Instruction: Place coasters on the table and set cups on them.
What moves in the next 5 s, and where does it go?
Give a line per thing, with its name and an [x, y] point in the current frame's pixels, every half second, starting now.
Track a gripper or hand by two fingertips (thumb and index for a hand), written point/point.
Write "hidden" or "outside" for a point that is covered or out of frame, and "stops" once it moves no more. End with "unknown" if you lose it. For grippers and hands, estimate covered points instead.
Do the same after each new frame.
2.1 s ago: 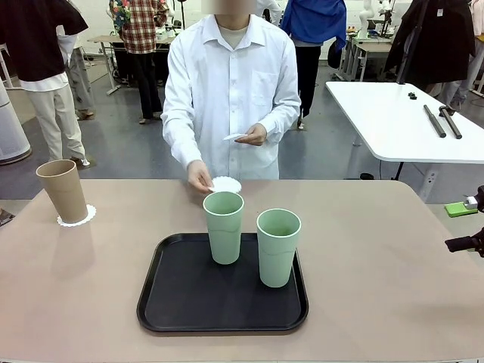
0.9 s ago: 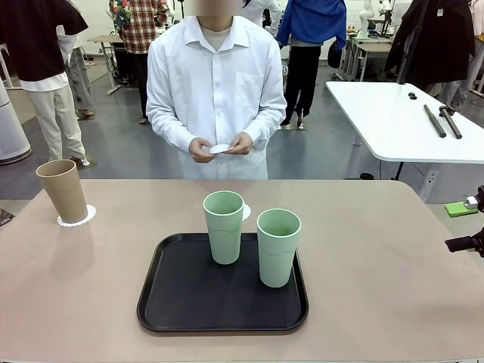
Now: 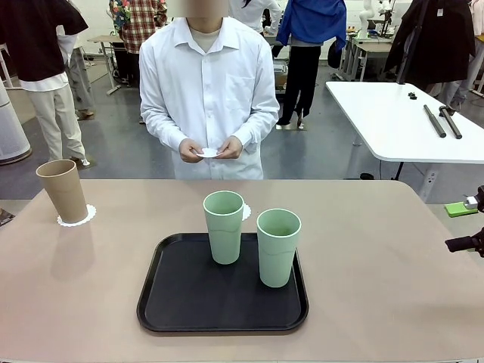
white scalloped coaster: [209, 153] [216, 153] [224, 152] [231, 151] [235, 151] [234, 149] [229, 149] stops
hand on the left: [203, 153]/[203, 157] [209, 153]/[210, 158] [217, 153]/[217, 157] [224, 151]/[225, 156] [229, 150]/[229, 155] [227, 148]/[227, 154] [222, 149]/[222, 154] stops
hand on the right: [218, 152]/[214, 157] [224, 152]/[221, 157] [232, 151]/[229, 156] [240, 150]/[236, 156] [244, 150]/[241, 155] [242, 148]/[239, 154] [238, 148]/[235, 153] stops
robot's left gripper: outside outside outside [75, 154]/[76, 142] [139, 209]/[139, 191] [152, 219]/[152, 201] [150, 217]/[154, 198] [141, 185]/[153, 162] [156, 215]/[171, 194] [185, 226]/[194, 205] [185, 226]/[195, 205]

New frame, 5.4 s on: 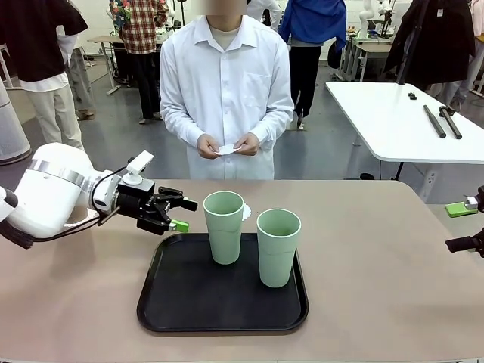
green plastic cup: [224, 226] [224, 226] [224, 226] [224, 226] [224, 226] [227, 224] [229, 223] [225, 206] [218, 174] [220, 171] [230, 168]
robot's left gripper: [190, 229]/[199, 207] [197, 231]/[207, 210] [204, 240]/[214, 218] [211, 243]/[221, 221] [218, 250]/[227, 228] [229, 250]/[236, 233] [232, 249]/[237, 235] [226, 241]/[233, 222] [218, 201]/[225, 182] [220, 204]/[226, 185] [232, 195]/[235, 180]

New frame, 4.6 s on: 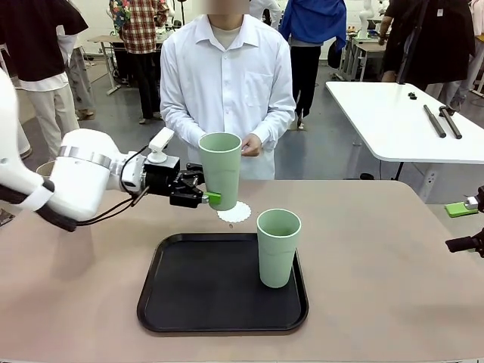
green plastic cup: [221, 170] [232, 169] [232, 172] [231, 180] [234, 182] [235, 185] stops
robot's left gripper: [222, 200]/[228, 182] [234, 193]/[236, 179] [234, 195]/[237, 181] [232, 203]/[235, 189] [234, 205]/[238, 191] [235, 206]/[239, 192] [235, 208]/[239, 194] [234, 210]/[240, 194] [233, 211]/[239, 193] [229, 211]/[235, 193] [217, 210]/[223, 194]

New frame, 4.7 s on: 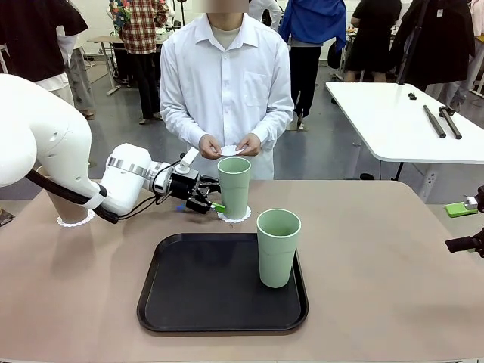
robot's left gripper: [226, 210]/[232, 193] [207, 207]/[211, 192] [183, 192]/[180, 174] [181, 190]/[174, 171] [180, 190]/[173, 172] [179, 191]/[171, 172] [126, 209]/[108, 193] [58, 217]/[33, 210] [51, 219]/[23, 213] [44, 202]/[28, 208] outside

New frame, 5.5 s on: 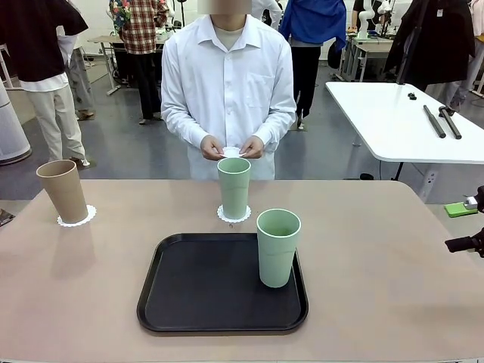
white scalloped coaster: [232, 152] [234, 153] [275, 161] [363, 201] [381, 215] stops
hand on the left: [223, 154]/[225, 157] [224, 153]/[226, 157] [227, 153]/[227, 158] [227, 154]/[227, 159] [224, 155]/[224, 159] [219, 157]/[220, 161] [214, 159]/[215, 164] [211, 160]/[212, 166] [214, 171]/[214, 176] outside outside
hand on the right: [240, 153]/[240, 157] [244, 153]/[243, 157] [287, 159]/[284, 165] [360, 193]/[365, 191] [364, 195]/[375, 197] [285, 172]/[290, 183] [209, 151]/[205, 168] [207, 152]/[203, 169] [231, 169]/[229, 178] outside outside
robot's right gripper: [449, 245]/[447, 211] [449, 245]/[447, 211] [449, 245]/[447, 211] [449, 245]/[447, 211] [449, 245]/[447, 211] [449, 245]/[447, 211] [444, 219]/[435, 196] [413, 201]/[400, 209] [372, 213]/[363, 233] [376, 209]/[366, 227] [360, 192]/[371, 210]

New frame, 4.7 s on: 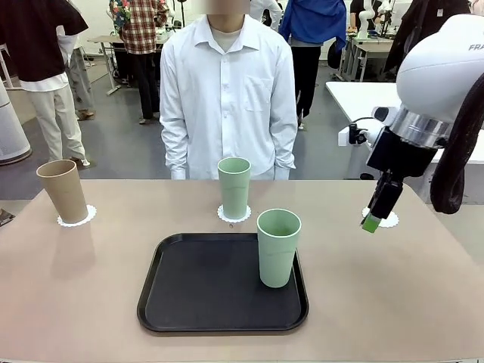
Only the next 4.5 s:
robot's right gripper: [372, 209]/[368, 228] [351, 185]/[371, 204] [352, 205]/[378, 228] [347, 218]/[360, 241] [344, 221]/[354, 242] [342, 219]/[354, 242] [331, 226]/[341, 250] [314, 239]/[325, 264] [303, 237]/[314, 262] [294, 238]/[305, 262]

